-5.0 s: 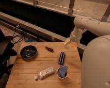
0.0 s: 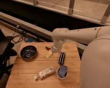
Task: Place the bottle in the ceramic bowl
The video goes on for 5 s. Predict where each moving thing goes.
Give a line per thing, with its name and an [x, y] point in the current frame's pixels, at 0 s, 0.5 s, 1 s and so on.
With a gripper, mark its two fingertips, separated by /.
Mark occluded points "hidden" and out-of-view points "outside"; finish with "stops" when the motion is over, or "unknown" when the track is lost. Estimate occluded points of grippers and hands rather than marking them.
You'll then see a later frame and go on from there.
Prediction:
robot's right gripper: [49, 58]/[60, 54] [46, 61]/[57, 56] [44, 62]/[55, 56] [44, 62]/[55, 57] [43, 67]/[53, 61] [42, 68]/[52, 61] [42, 69]/[52, 62] [41, 70]/[51, 62] [40, 71]/[47, 63] [41, 72]/[48, 64] [42, 73]/[49, 65]

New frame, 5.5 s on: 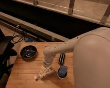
white labelled plastic bottle: [45, 73] [44, 71] [43, 70] [42, 68] [42, 66] [41, 64] [40, 62] [39, 60] [38, 58] [37, 56] [34, 53]
robot's right gripper: [41, 74]/[49, 65] [42, 75]/[49, 66] [43, 77]/[50, 68] [42, 78]/[49, 70] [44, 77]/[48, 72] [45, 74]/[46, 72] [44, 71]/[46, 69] [42, 65]/[43, 63] [39, 62]/[41, 61] [37, 59]/[38, 57] [33, 55]/[34, 53]

